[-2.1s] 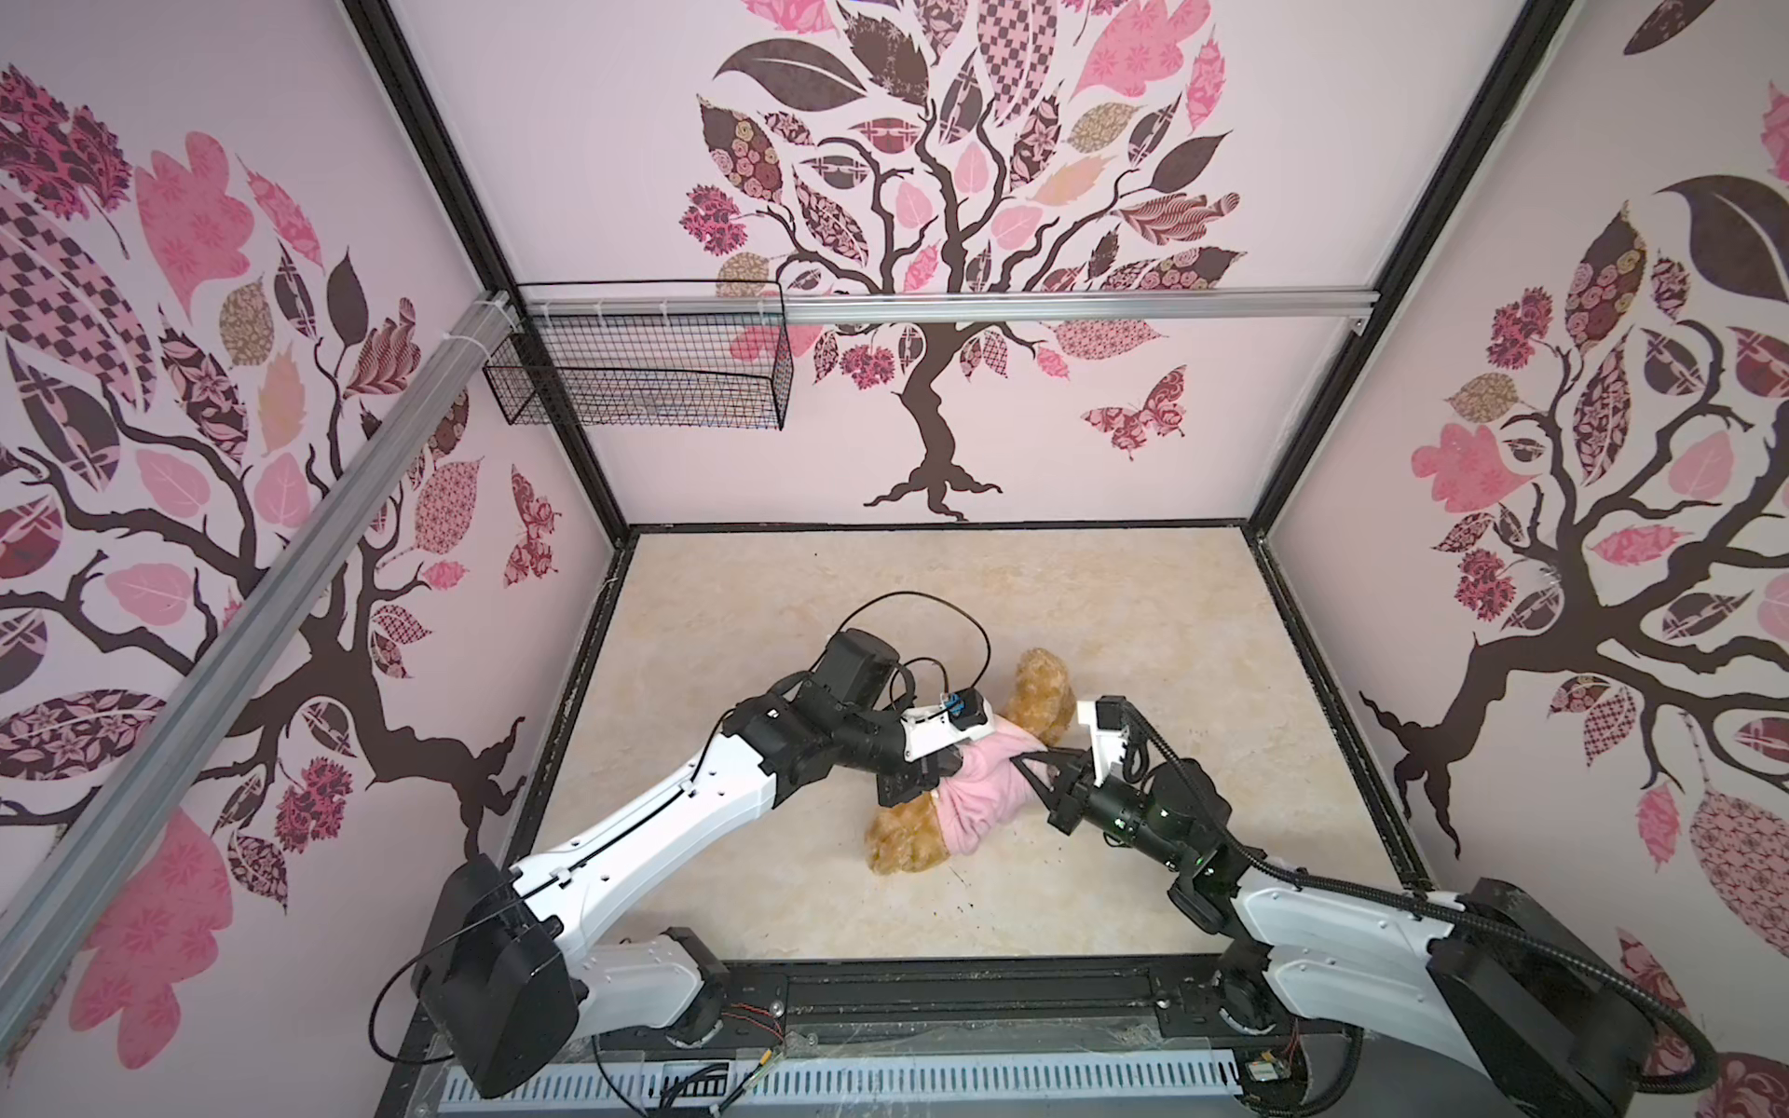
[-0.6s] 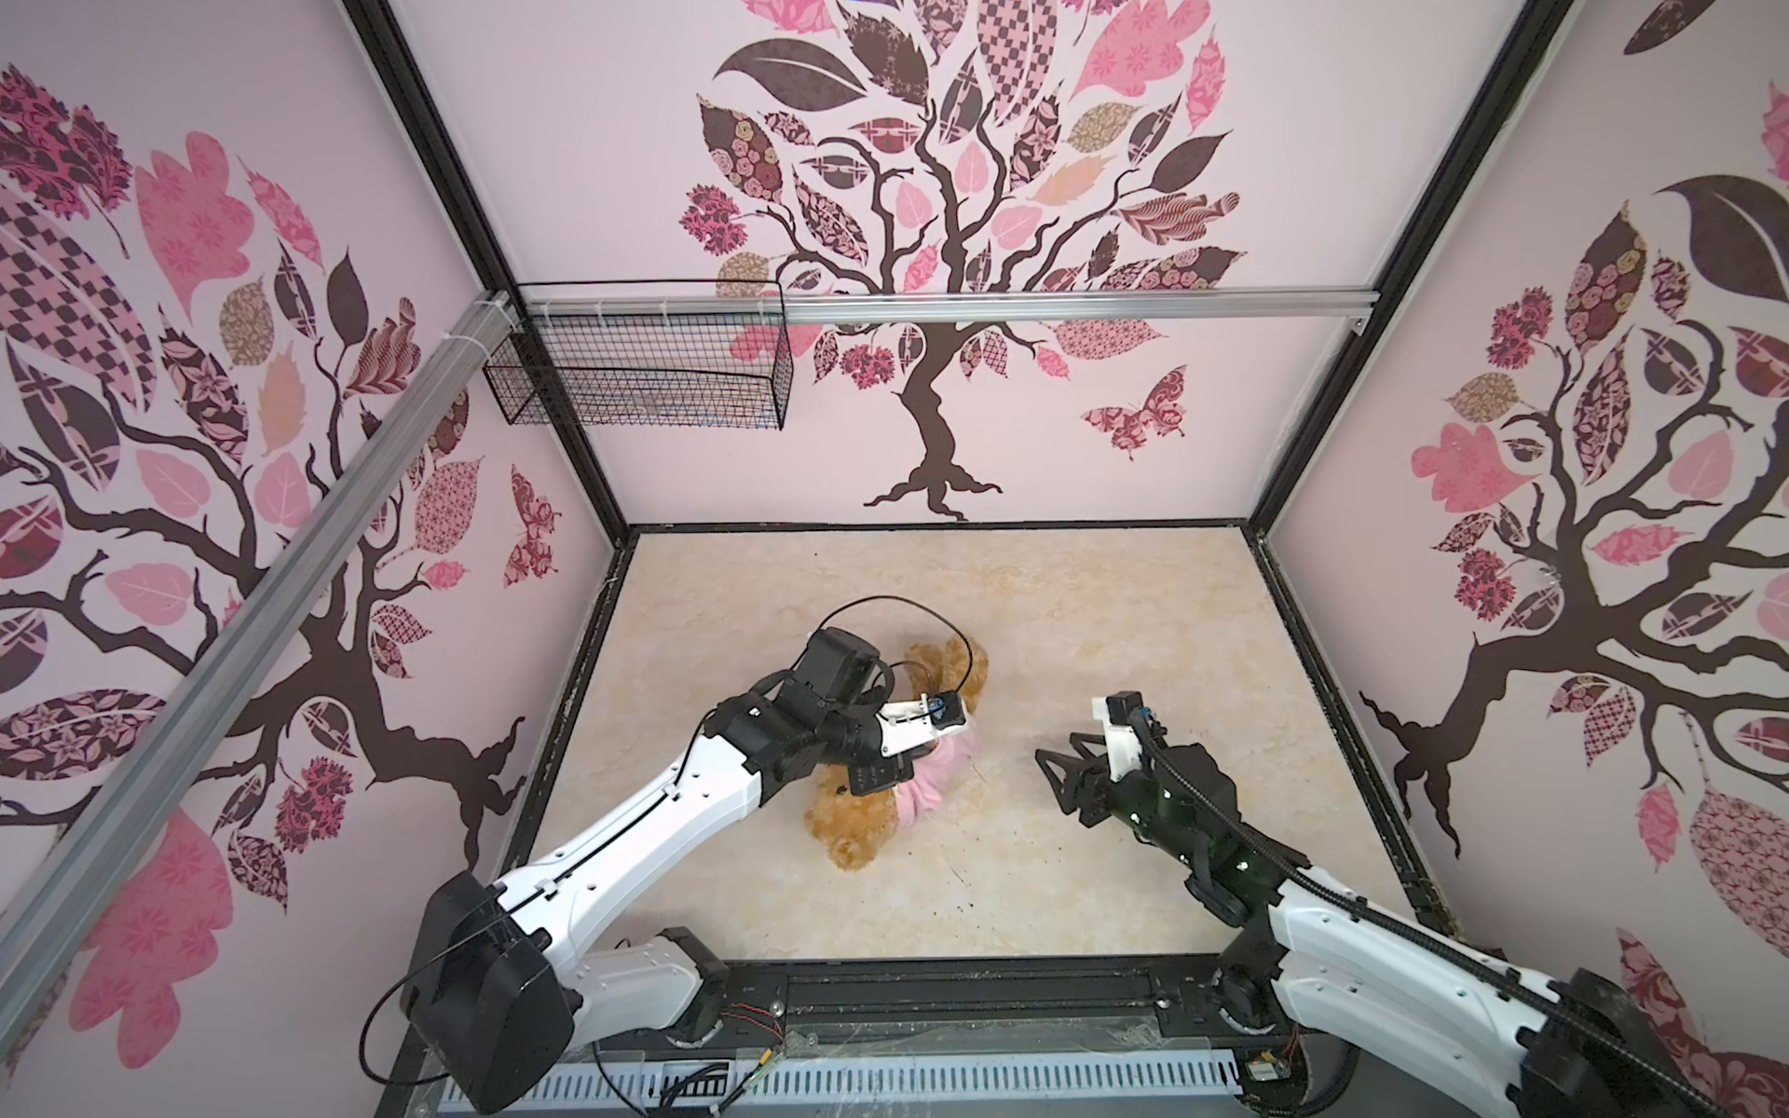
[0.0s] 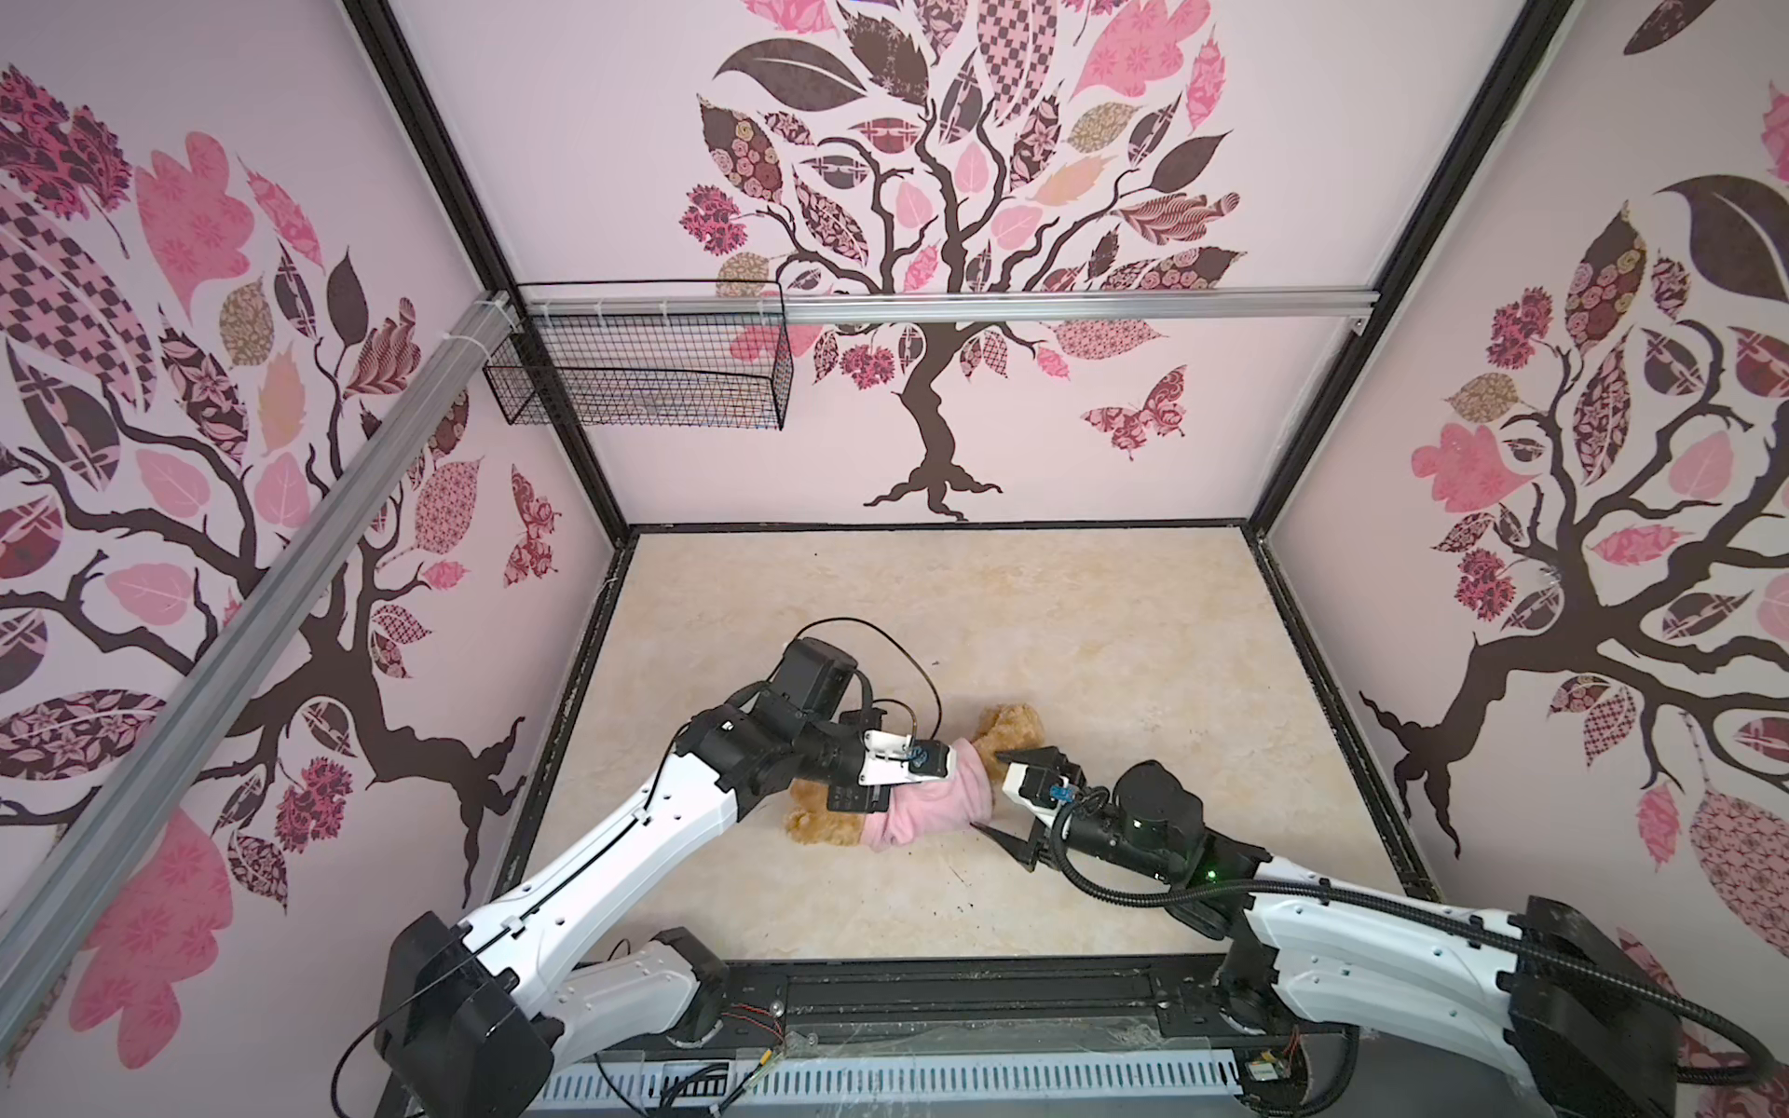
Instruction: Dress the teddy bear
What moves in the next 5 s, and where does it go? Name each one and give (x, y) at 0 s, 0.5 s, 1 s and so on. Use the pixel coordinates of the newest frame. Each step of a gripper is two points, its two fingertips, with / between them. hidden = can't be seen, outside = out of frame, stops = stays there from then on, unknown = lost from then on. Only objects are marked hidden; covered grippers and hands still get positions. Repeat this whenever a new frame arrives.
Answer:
robot's right gripper: (971, 825)/(994, 759) (964, 823)/(986, 744) (957, 814)/(965, 778) (974, 780)/(977, 774) (983, 773)/(986, 767) (958, 830)/(976, 773) (951, 807)/(954, 800) (971, 774)/(974, 770) (974, 772)/(976, 768) (978, 792)/(979, 788) (973, 806)/(975, 801)

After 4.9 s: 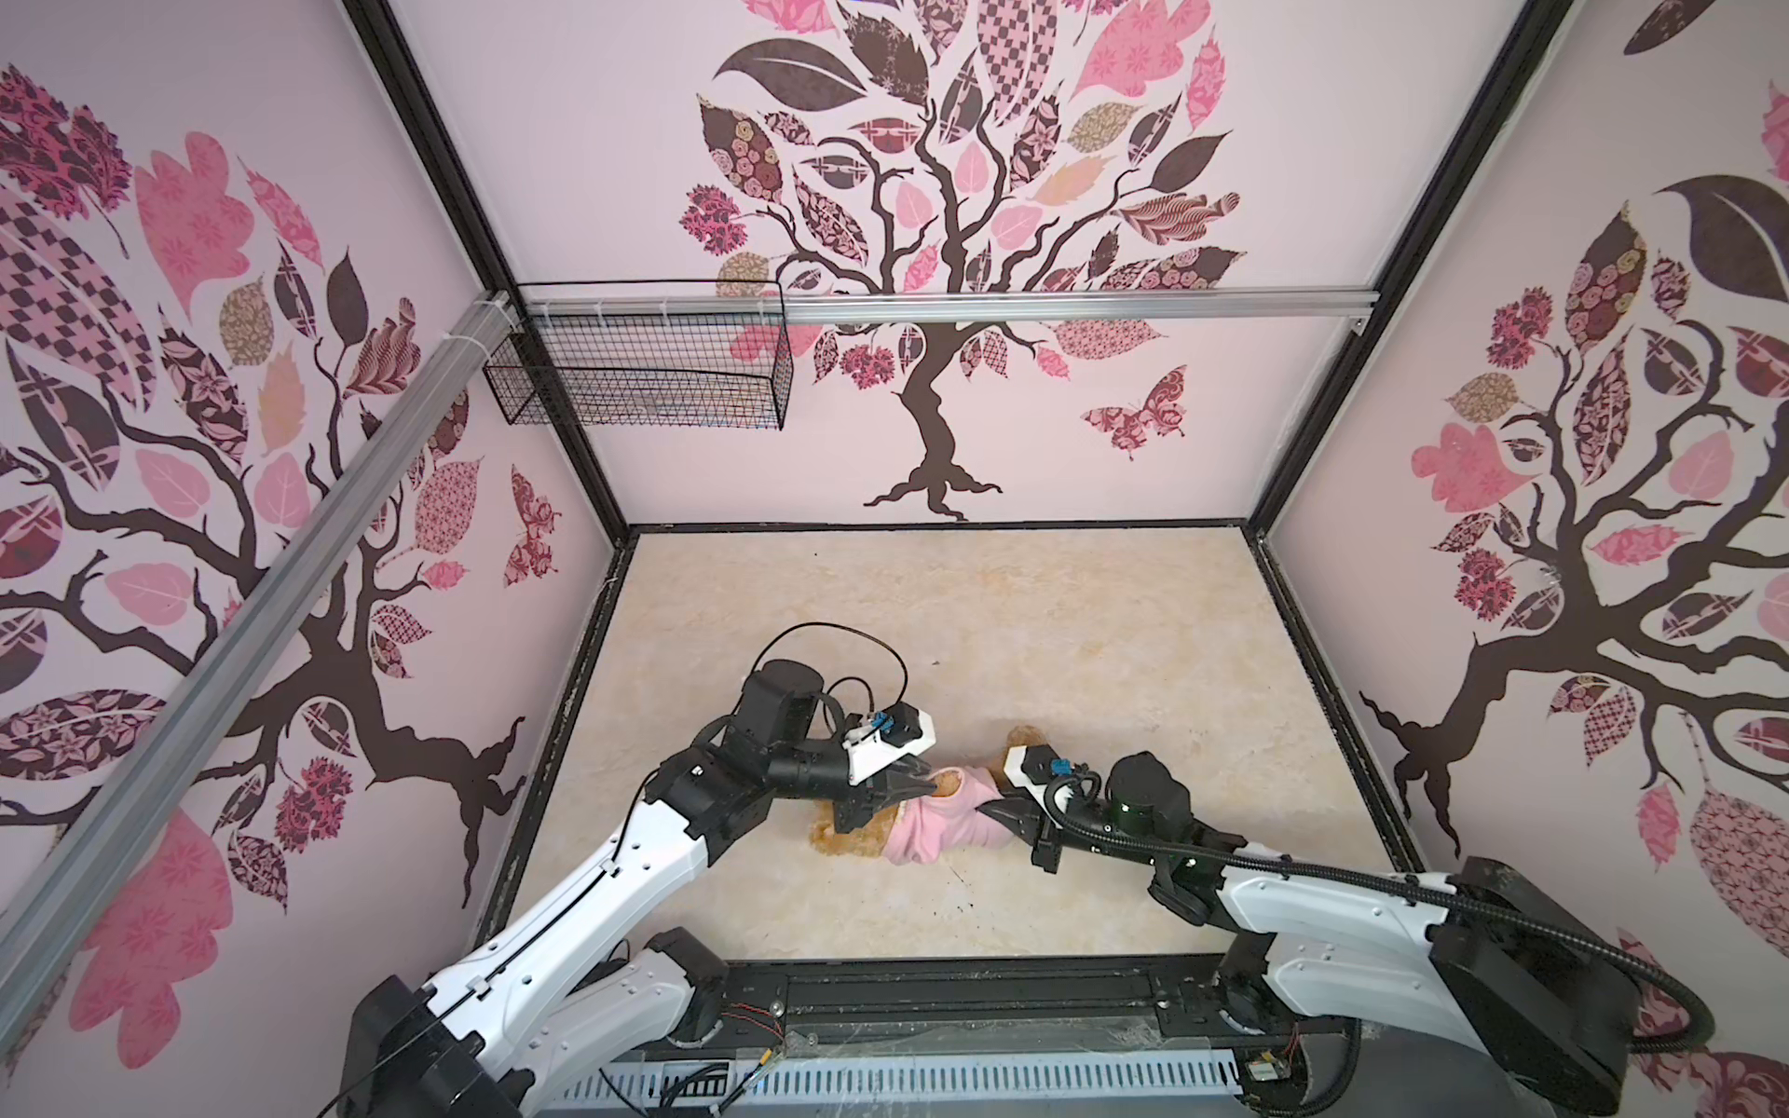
robot's left gripper: (931, 772)/(934, 789) (947, 777)/(948, 787) (948, 780)/(949, 795) (951, 790)/(951, 816) (952, 786)/(952, 789) (937, 753)/(938, 755) (920, 745)/(924, 754) (951, 714)/(965, 771) (981, 741)/(990, 789) (988, 765)/(993, 794) (975, 777)/(978, 800)
robot's right gripper: (974, 804)/(976, 799) (974, 807)/(975, 802) (973, 808)/(975, 804) (973, 814)/(975, 809) (972, 789)/(975, 786) (990, 771)/(992, 767) (994, 772)/(996, 768) (987, 798)/(989, 794) stops

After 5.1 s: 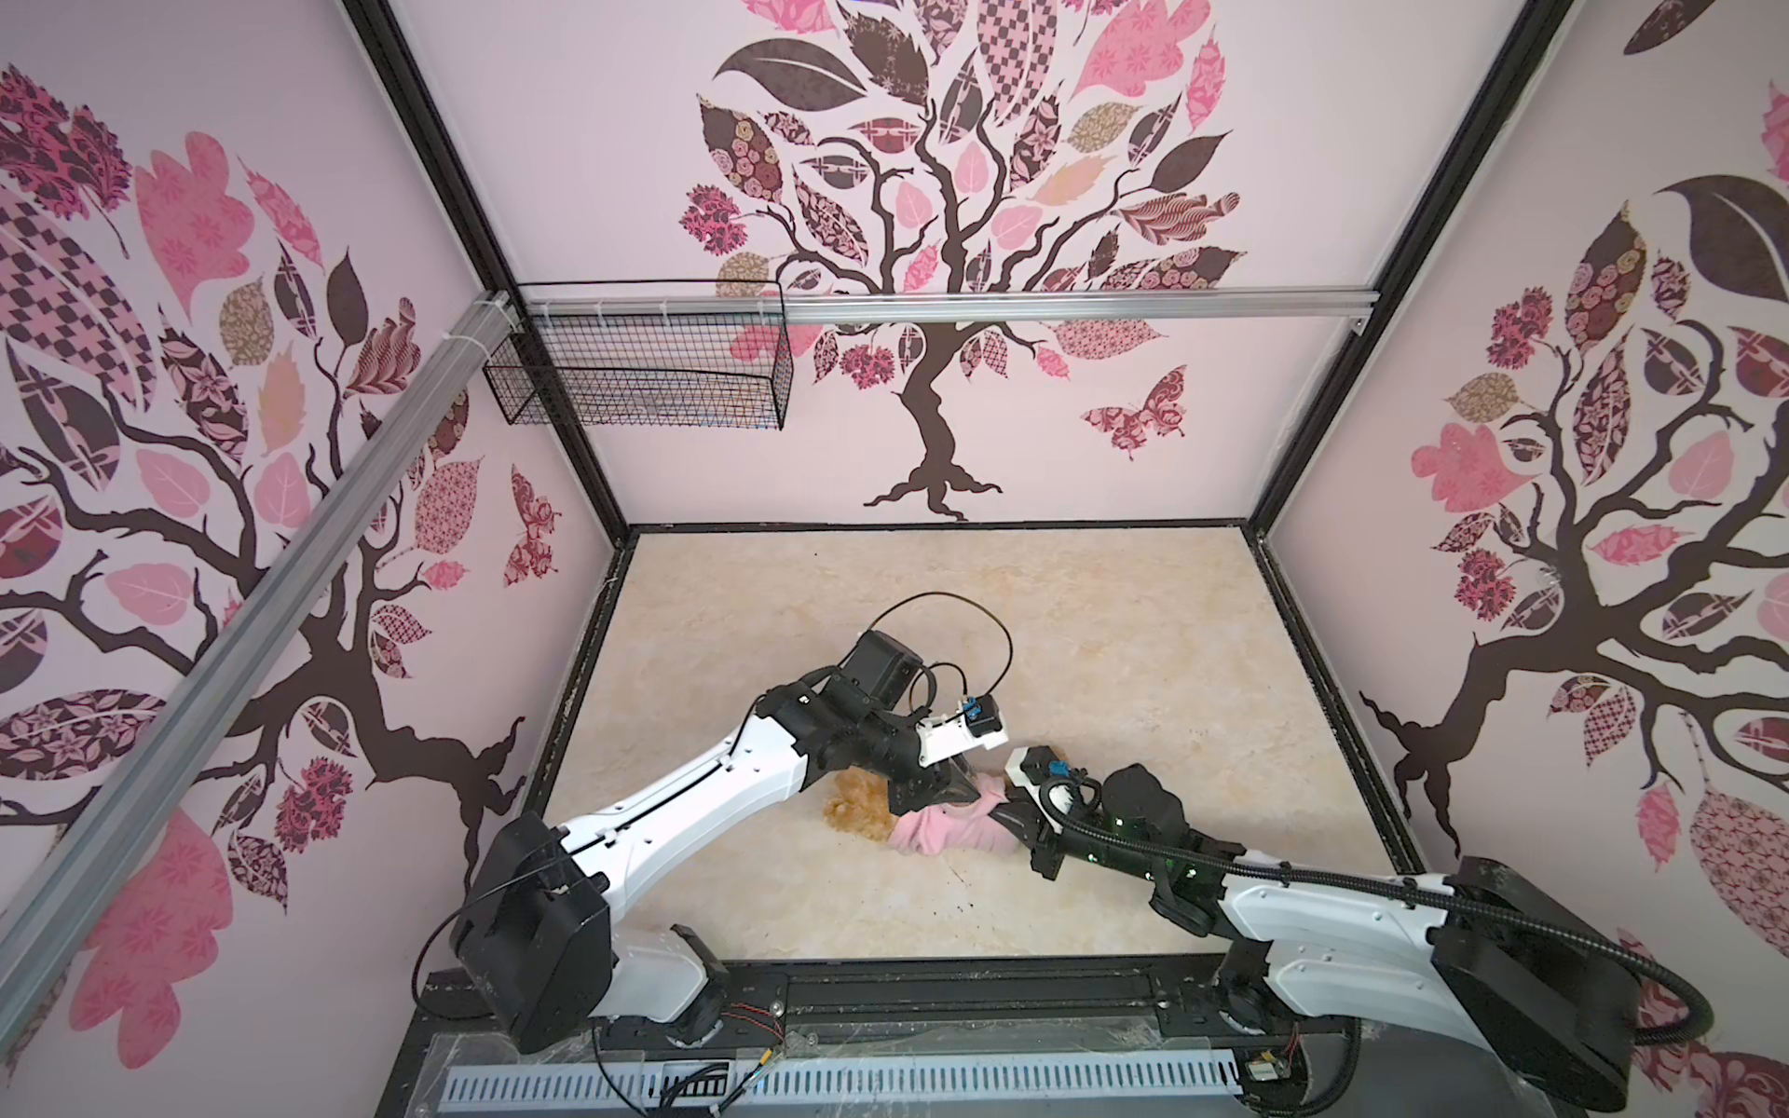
brown teddy bear: (945, 799) (957, 808) (965, 810) (966, 804) (961, 801) (944, 774) (933, 741) (963, 760) (961, 762) (981, 771) (981, 768)
pink teddy hoodie: (950, 811) (970, 812) (980, 812) (978, 808) (978, 801) (964, 770) (950, 732) (973, 745) (965, 750) (982, 755) (987, 757)
robot's left gripper: (973, 780)/(976, 797) (982, 759)/(983, 760) (981, 750)/(982, 751) (984, 750)/(985, 751) (979, 752)/(979, 753) (958, 717)/(960, 718) (981, 718)/(993, 728) (929, 723)/(981, 756) (826, 768)/(872, 745) (887, 774)/(930, 759) (945, 743)/(989, 737)
robot's right gripper: (983, 806)/(985, 802) (984, 787)/(1019, 746) (967, 804)/(999, 745) (946, 773)/(975, 736) (942, 781)/(977, 744) (972, 771)/(1014, 726) (1059, 687)/(1118, 671) (1008, 737)/(1038, 723) (994, 795)/(1007, 790) stops

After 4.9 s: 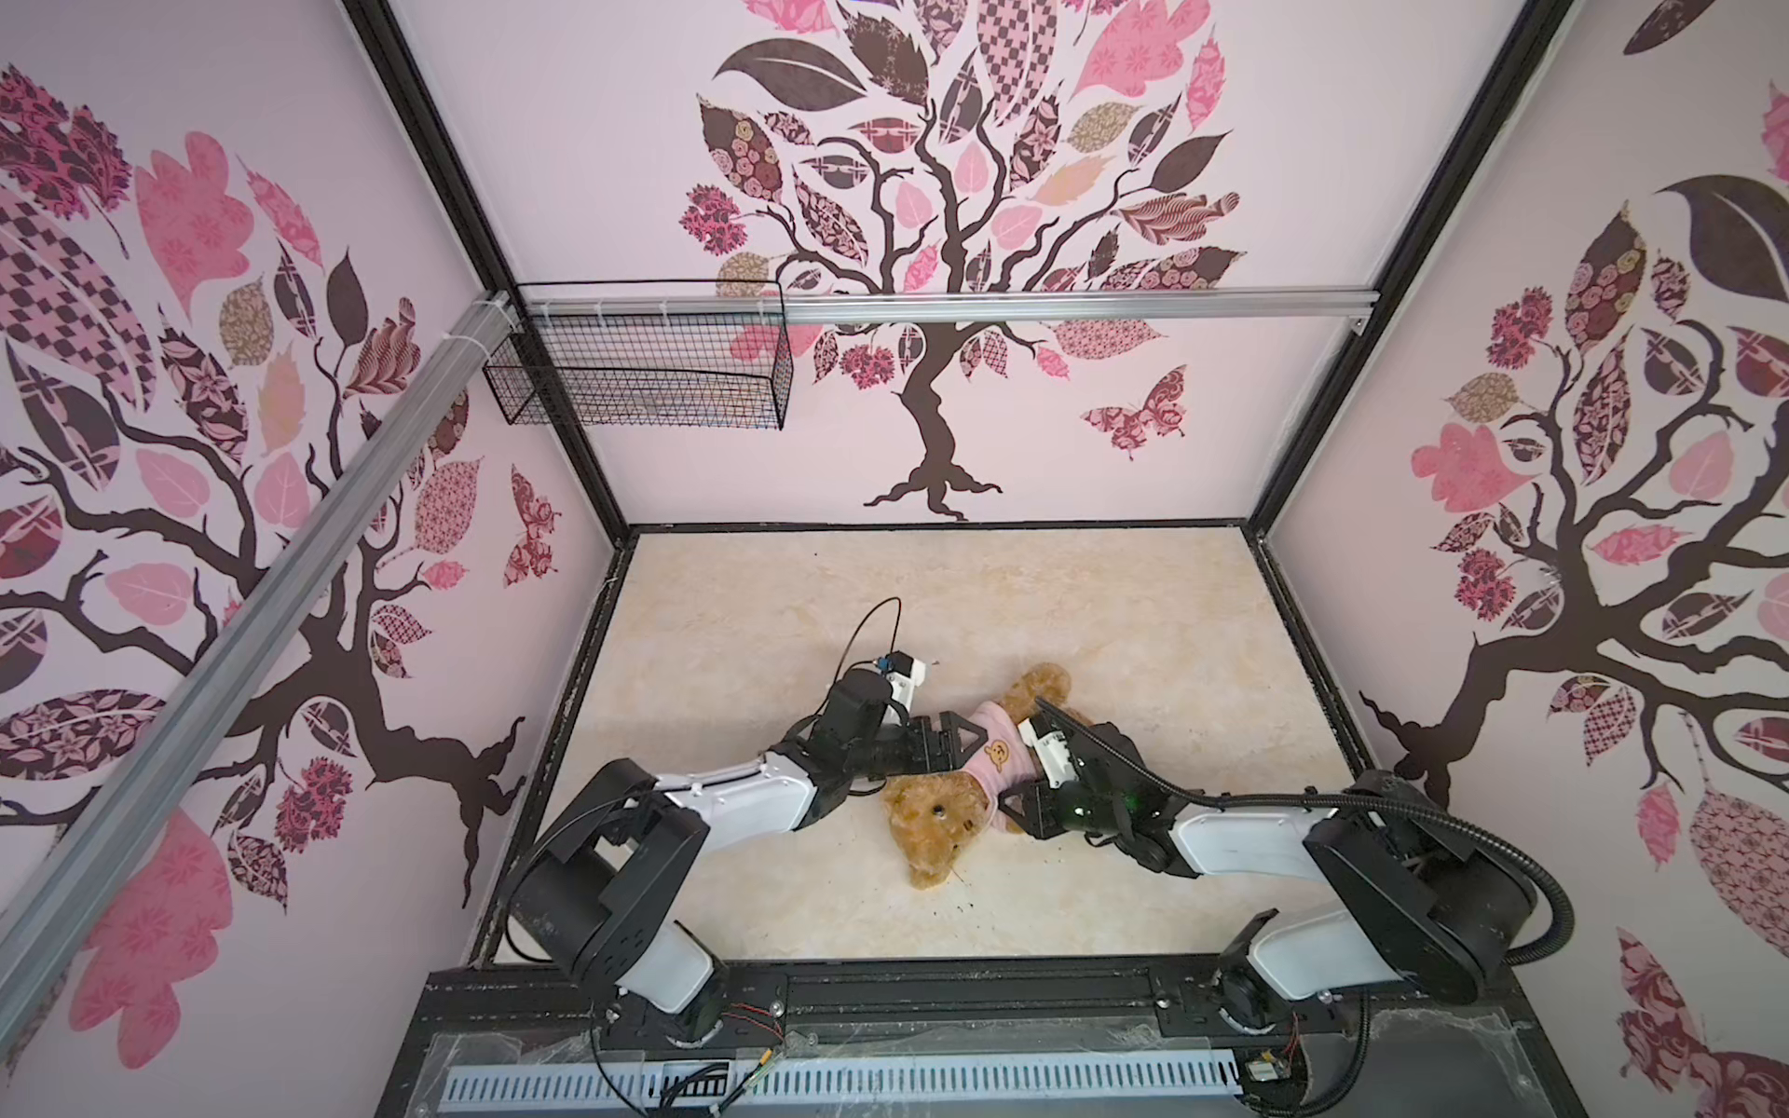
brown teddy bear: (981, 769) (978, 766) (956, 783) (942, 785) (953, 783) (956, 771) (959, 766) (967, 771) (968, 780) stops
pink teddy hoodie: (987, 757) (987, 755) (967, 774) (956, 780) (950, 766) (959, 760) (964, 755) (975, 756) stops
robot's left gripper: (938, 743)/(984, 736) (951, 744)/(977, 746) (946, 744)/(965, 757) (943, 726)/(964, 750) (926, 683)/(973, 726) (934, 770)/(968, 808) (956, 773)/(958, 775) (963, 768)/(964, 769) (966, 771)/(967, 772) (973, 781)/(975, 782) (973, 790)/(974, 792)
robot's right gripper: (995, 803)/(1006, 799) (995, 798)/(1014, 791) (1023, 686)/(1063, 666) (1021, 755)/(1039, 752) (1007, 801)/(1025, 796) (1013, 789)/(1039, 782) (1018, 772)/(1048, 761) (990, 776)/(1027, 741) (975, 790)/(1014, 741) (982, 763)/(1026, 730) (1009, 745)/(1045, 732)

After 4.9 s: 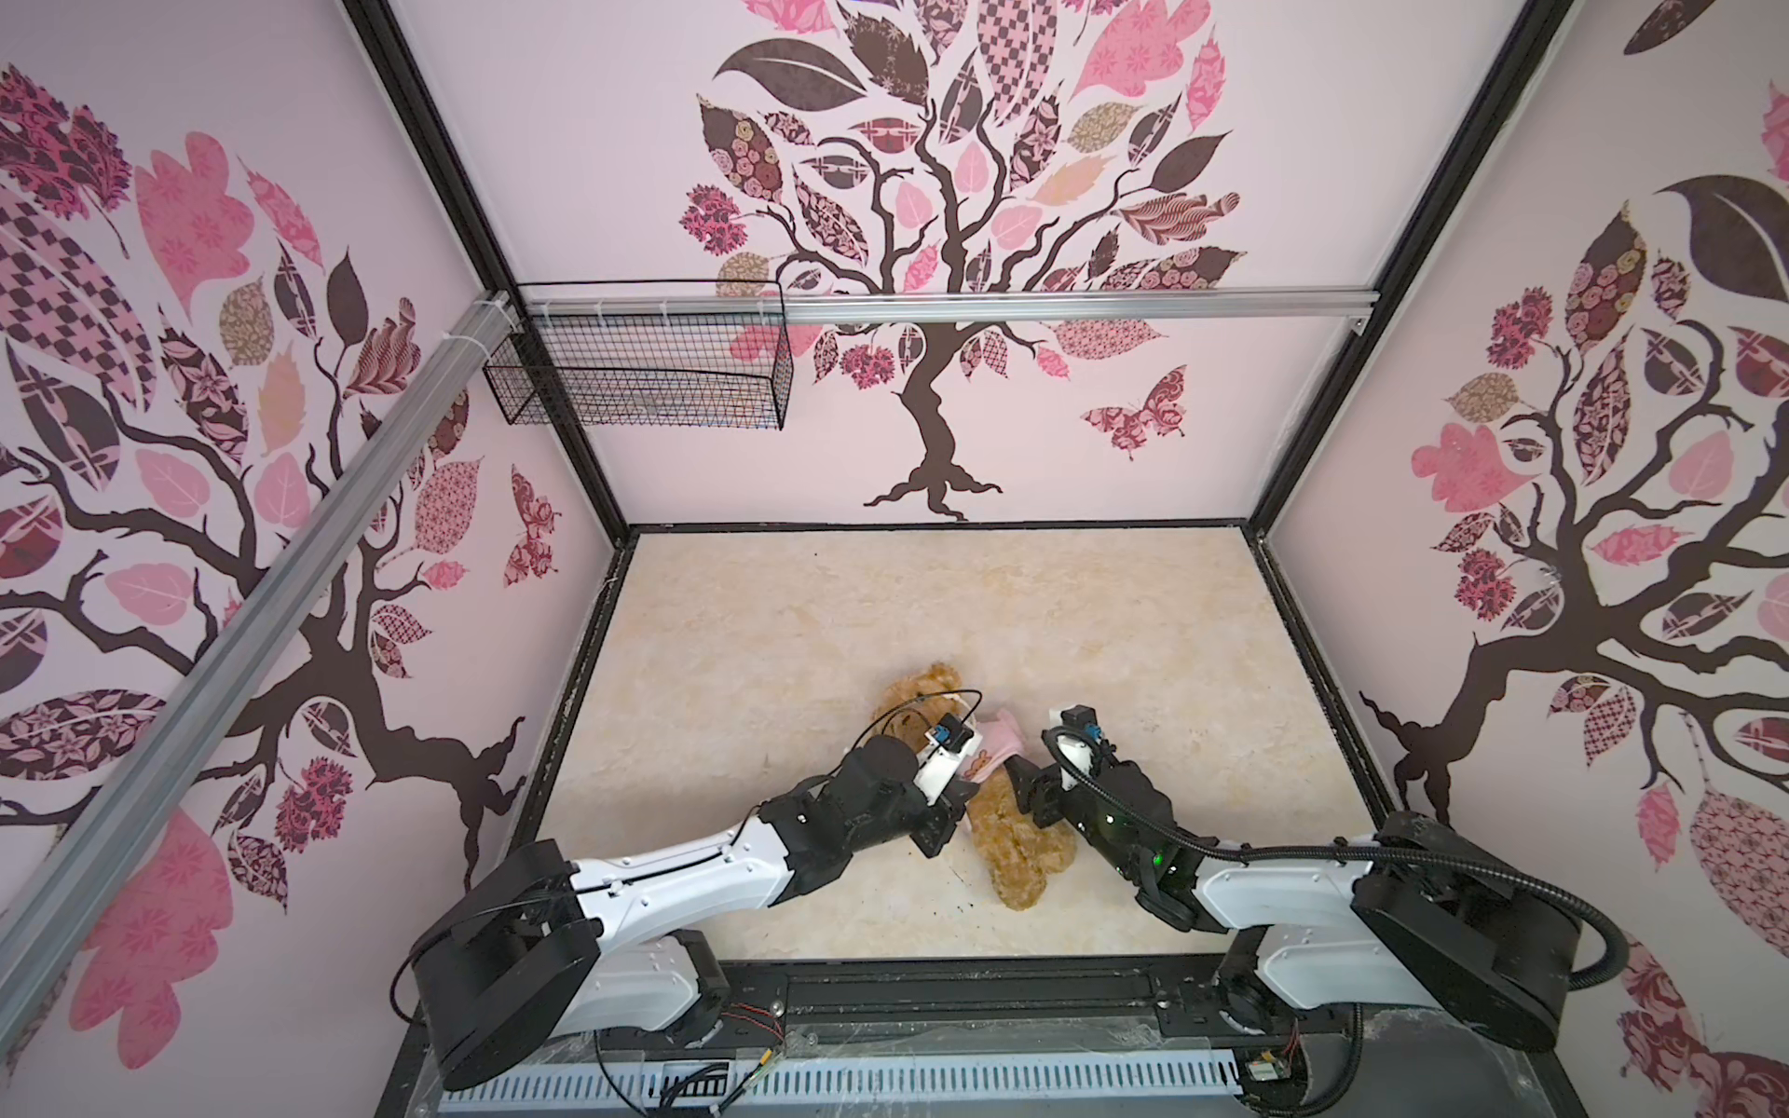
robot's left gripper: (975, 790)/(976, 792) (970, 793)/(972, 794) (970, 794)/(971, 795) (966, 769)/(985, 790) (979, 767)/(1008, 804) (997, 771)/(999, 773) (1010, 794)/(1011, 796) (994, 812)/(995, 814) (998, 817)/(1000, 819) (1011, 820)/(1012, 822) (987, 774)/(1017, 821)

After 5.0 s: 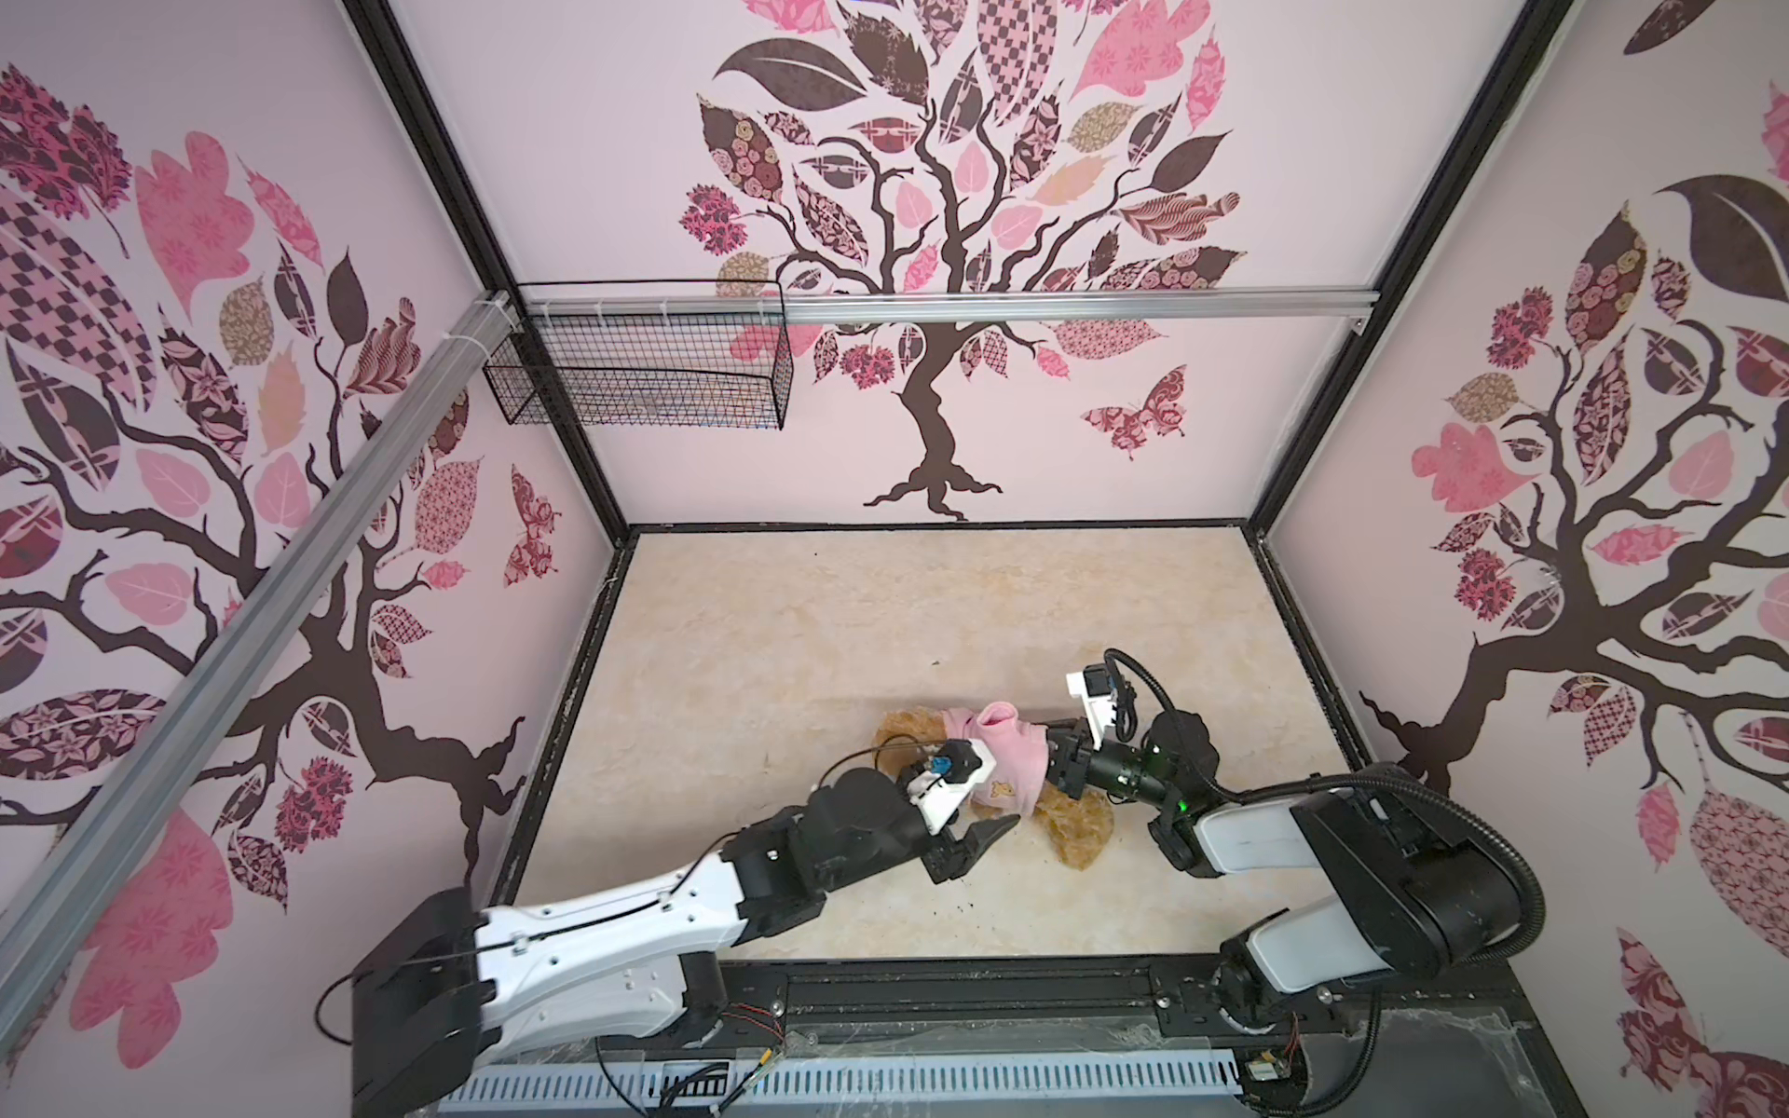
brown teddy bear: (989, 774) (979, 802) (971, 823) (970, 813) (950, 786) (945, 791) (948, 805) stops
pink teddy hoodie: (995, 755) (986, 784) (983, 806) (982, 794) (961, 764) (960, 767) (962, 774) stops
robot's left gripper: (988, 774)/(1017, 821) (923, 734)/(953, 807) (959, 762)/(972, 825) (964, 769)/(969, 788) (940, 751)/(941, 753) (953, 764)/(953, 767) (953, 786)/(954, 794) (944, 787)/(949, 818) (972, 782)/(972, 789) stops
robot's right gripper: (1009, 735)/(1013, 731) (988, 767)/(989, 760) (976, 793)/(976, 785) (982, 782)/(985, 766) (1017, 788)/(1051, 733) (964, 804)/(996, 736) (971, 789)/(984, 760) (984, 790)/(989, 780) stops

